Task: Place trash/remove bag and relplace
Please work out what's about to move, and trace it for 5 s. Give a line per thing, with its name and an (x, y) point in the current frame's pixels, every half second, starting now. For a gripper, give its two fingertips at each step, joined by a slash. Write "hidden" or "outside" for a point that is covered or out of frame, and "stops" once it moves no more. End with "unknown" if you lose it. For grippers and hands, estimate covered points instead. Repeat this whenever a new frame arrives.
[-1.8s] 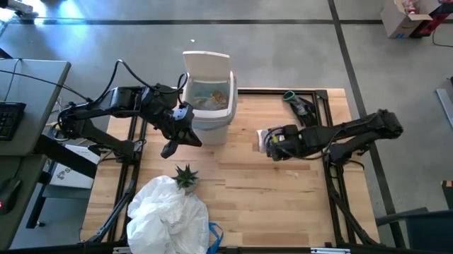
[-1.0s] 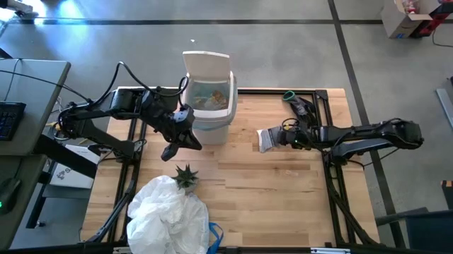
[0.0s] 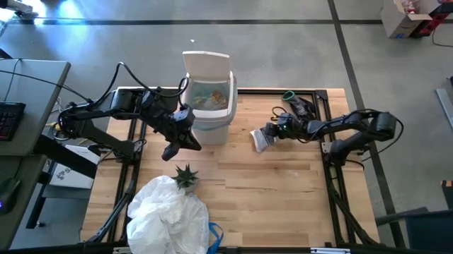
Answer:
grey foil packet: (263, 139) (254, 144) (255, 149) (239, 124) (223, 100) (213, 89) (214, 97) stops
robot's left gripper: (201, 148)/(201, 148) (200, 148)/(200, 148) (197, 142)/(197, 142) (191, 134)/(191, 134) (187, 136)/(187, 136) (186, 141)/(186, 141) (186, 140)/(186, 140) (188, 141)/(188, 141) (206, 155)/(206, 155) (208, 158)/(208, 158) (208, 158)/(208, 158)
robot's right gripper: (269, 133)/(271, 134) (260, 134)/(260, 134) (261, 139)/(261, 139) (257, 110)/(257, 110) (224, 73)/(224, 73) (216, 75)/(216, 75) (215, 83)/(220, 79) (257, 129)/(263, 125) (278, 173)/(285, 172) (283, 178)/(289, 178) (289, 172)/(295, 174)

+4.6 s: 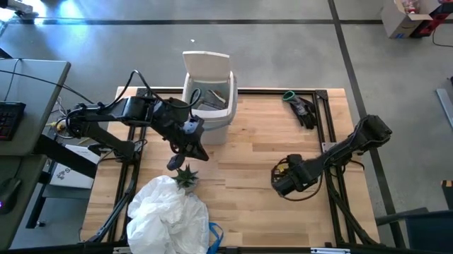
small clear plastic scrap: hidden hidden hidden hidden hidden hidden (221, 94) (210, 90) hidden hidden hidden
robot's left gripper: (208, 158)/(208, 158) (208, 158)/(208, 158) (208, 158)/(208, 158) (208, 158)/(208, 158) (204, 155)/(204, 155) (202, 151)/(202, 151) (194, 148)/(194, 148) (189, 143)/(189, 143) (188, 143)/(188, 143) (176, 131)/(176, 131) (166, 114)/(166, 114)
robot's right gripper: (286, 176)/(292, 177) (290, 171)/(296, 173) (290, 173)/(295, 174) (291, 173)/(292, 173) (273, 165)/(273, 165) (248, 121)/(248, 121) (223, 93)/(223, 93) (212, 89)/(212, 89) (209, 91)/(214, 88) (227, 124)/(231, 118) (262, 132)/(268, 126)

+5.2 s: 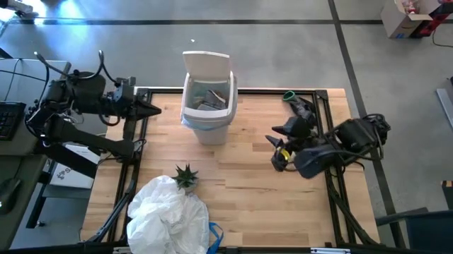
robot's left gripper: (162, 111)/(162, 111) (156, 117)/(156, 117) (160, 119)/(160, 119) (163, 124)/(163, 124) (163, 125)/(163, 125) (165, 126)/(165, 126) (173, 131)/(173, 131) (182, 113)/(182, 113) (193, 110)/(193, 110) (193, 113)/(193, 113) (192, 114)/(192, 114)
robot's right gripper: (266, 135)/(272, 129) (273, 144)/(278, 137) (270, 159)/(275, 151) (269, 180)/(273, 172) (270, 191)/(275, 183) (271, 184)/(276, 175) (279, 191)/(283, 182) (266, 182)/(270, 174) (247, 130)/(253, 123) (250, 99)/(256, 93) (252, 132)/(256, 126)

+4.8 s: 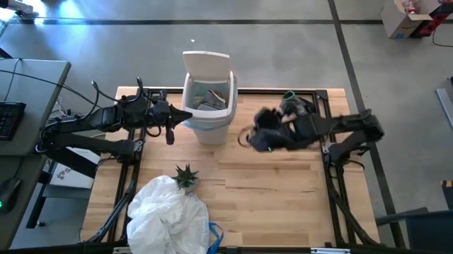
grey foil packet: (214, 100) (214, 100) (214, 100) (214, 100) (214, 100) (214, 100) (213, 100) (212, 102) (209, 108) (205, 116) (199, 120)
white trash bin: (210, 107) (210, 107) (210, 107) (210, 107) (209, 107) (209, 107) (209, 107) (208, 107) (206, 112) (205, 122) (201, 131)
white hinged bin lid: (207, 67) (207, 67) (207, 67) (207, 67) (207, 67) (206, 67) (205, 67) (204, 66) (205, 70) (209, 78) (209, 85)
robot's left gripper: (192, 114)/(192, 114) (193, 116)/(193, 116) (193, 116)/(193, 116) (193, 116)/(193, 116) (192, 118)/(192, 118) (192, 118)/(192, 118) (192, 118)/(192, 118) (192, 119)/(192, 119) (192, 123)/(192, 123) (192, 132)/(191, 137) (186, 115)/(186, 122)
robot's right gripper: (255, 115)/(261, 110) (268, 111)/(271, 104) (271, 66)/(275, 66) (242, 66)/(245, 61) (230, 69)/(233, 64) (225, 71)/(227, 66) (217, 71)/(219, 66) (215, 68)/(215, 68) (217, 72)/(217, 72) (217, 87)/(217, 87) (218, 98)/(218, 98)

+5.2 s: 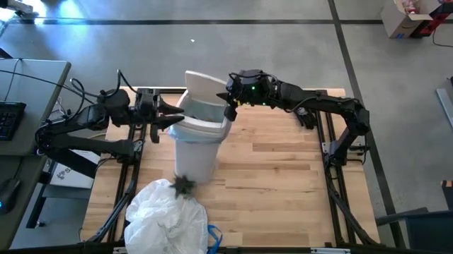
grey foil packet: (197, 121) (200, 117) (201, 117) (202, 117) (202, 117) (201, 116) (204, 115) (211, 119) (207, 118) stops
white trash bin: (199, 135) (200, 129) (202, 123) (203, 120) (204, 121) (202, 119) (205, 117) (213, 121) (210, 122) stops
robot's left gripper: (185, 112)/(185, 117) (190, 109)/(191, 114) (184, 100)/(187, 104) (178, 91)/(183, 97) (179, 96)/(185, 102) (180, 99)/(182, 101) (182, 98)/(183, 99) (186, 100)/(192, 107) (187, 100)/(188, 101) stops
robot's right gripper: (217, 97)/(217, 97) (214, 89)/(214, 89) (214, 84)/(214, 84) (215, 87)/(215, 87) (216, 88)/(216, 88) (216, 88)/(216, 88) (215, 86)/(215, 86) (218, 86)/(218, 86) (218, 88)/(218, 88) (219, 84)/(220, 84) (223, 83)/(223, 83)

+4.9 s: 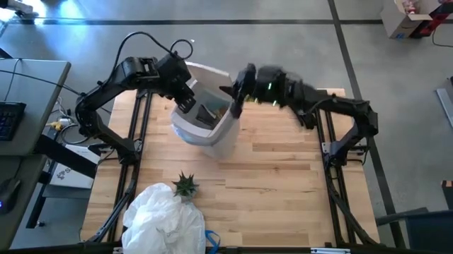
grey foil packet: (207, 116) (206, 118) (206, 120) hidden (214, 129) (215, 131) (215, 125) (210, 123) (207, 120) (215, 119) (215, 119)
white trash bin: (207, 119) (206, 121) (209, 126) (216, 137) (216, 129) (217, 130) (218, 125) (212, 123) (209, 119) (218, 121) (219, 121)
white hinged bin lid: (209, 80) (210, 83) (211, 86) (211, 90) (210, 93) (211, 90) (214, 85) (214, 85) (213, 84) stops
robot's left gripper: (189, 98)/(190, 100) (187, 95)/(189, 97) (189, 100)/(190, 101) (197, 103)/(197, 103) (194, 103)/(194, 103) (188, 103)/(191, 106) (189, 105)/(195, 110) (192, 108)/(193, 109) (188, 106)/(189, 107) (191, 100)/(192, 102) (191, 97)/(192, 99)
robot's right gripper: (219, 88)/(219, 88) (220, 90)/(220, 90) (222, 94)/(222, 94) (220, 96)/(220, 96) (220, 96)/(220, 96) (223, 93)/(223, 93) (224, 88)/(224, 88) (225, 88)/(225, 88) (222, 92)/(222, 92) (229, 90)/(229, 89) (228, 87)/(228, 86)

